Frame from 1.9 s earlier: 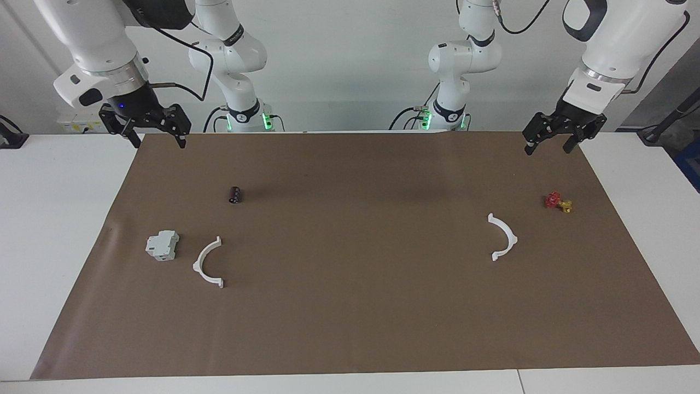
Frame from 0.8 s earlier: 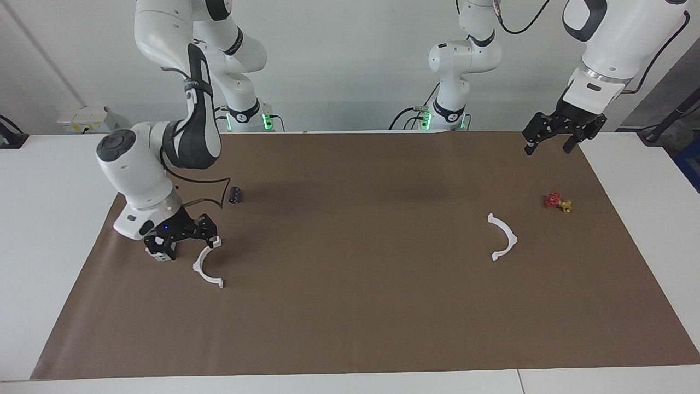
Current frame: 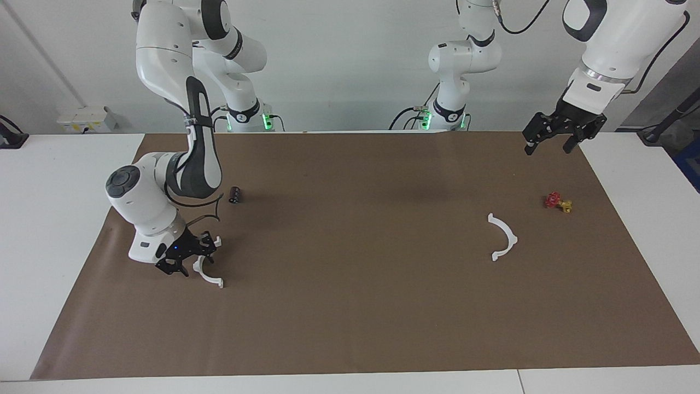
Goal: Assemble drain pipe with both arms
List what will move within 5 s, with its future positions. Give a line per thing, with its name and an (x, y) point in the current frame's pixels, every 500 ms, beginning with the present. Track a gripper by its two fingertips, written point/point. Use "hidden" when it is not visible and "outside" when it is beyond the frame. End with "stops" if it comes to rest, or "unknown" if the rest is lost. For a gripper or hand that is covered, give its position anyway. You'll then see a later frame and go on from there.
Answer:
white half-ring pipe clamp: (207, 263) (207, 263) (218, 253) (284, 242) (346, 231) (358, 227) stops
robot's left gripper: (533, 151)/(569, 149) (533, 151)/(569, 149) (533, 151)/(569, 149) (533, 151)/(569, 149) (533, 151)/(568, 149) (532, 151)/(568, 149) (532, 151)/(568, 149) (532, 151)/(568, 149) (532, 151)/(568, 149) (530, 173)/(564, 170) (524, 219)/(551, 212)
robot's right gripper: (187, 274)/(210, 262) (188, 274)/(203, 266) (200, 264)/(207, 261) (264, 248)/(272, 247) (332, 233)/(339, 232) (350, 229)/(356, 229) (347, 229)/(354, 229) (347, 229)/(353, 229) (334, 229)/(358, 227) (261, 227)/(295, 227) (172, 214)/(210, 216)

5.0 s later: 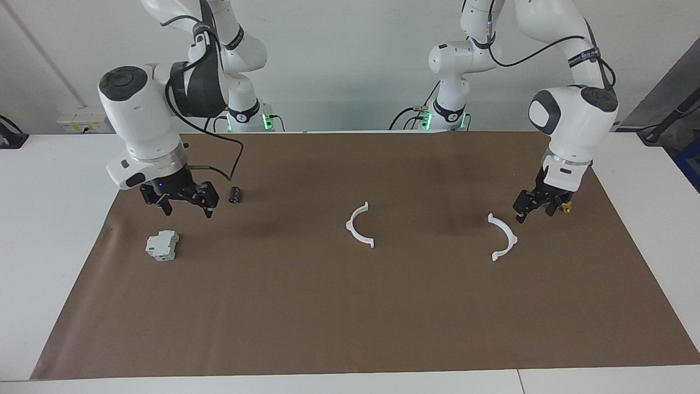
white half-ring pipe clamp: (504, 236) (504, 236) (504, 236) (504, 236) (500, 238) (488, 236) (441, 228) (408, 226) (397, 229) (389, 228) (387, 228)
robot's left gripper: (524, 219)/(551, 212) (503, 232)/(525, 223) (498, 233)/(519, 223) (498, 233)/(519, 223) (506, 232)/(509, 231) (496, 230)/(498, 229) (446, 219)/(447, 218) (409, 216)/(411, 215) (400, 222)/(401, 221) (392, 220)/(394, 219) (390, 220)/(391, 219)
robot's right gripper: (171, 213)/(209, 215) (139, 160)/(177, 164) (139, 145)/(178, 148) (149, 145)/(190, 146) (147, 146)/(187, 147) stops

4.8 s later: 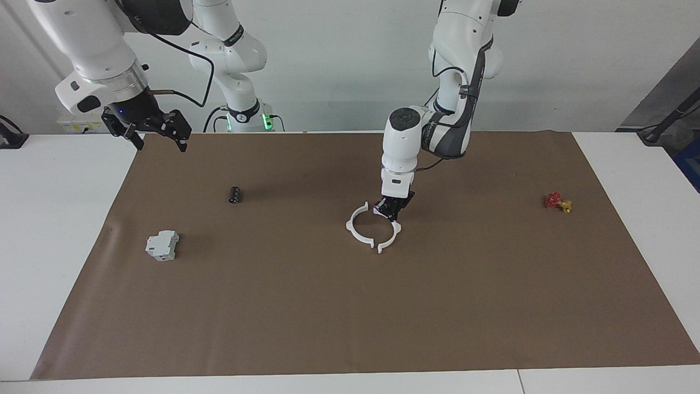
robot's left gripper: (392, 220)/(393, 219) (388, 218)/(390, 217) (388, 218)/(390, 217) (385, 217)/(387, 216) (382, 218)/(390, 214) (375, 220)/(398, 208) (378, 220)/(401, 209) (421, 202)/(448, 191) (495, 158)/(529, 148) (528, 138)/(563, 132) (536, 137)/(571, 134)

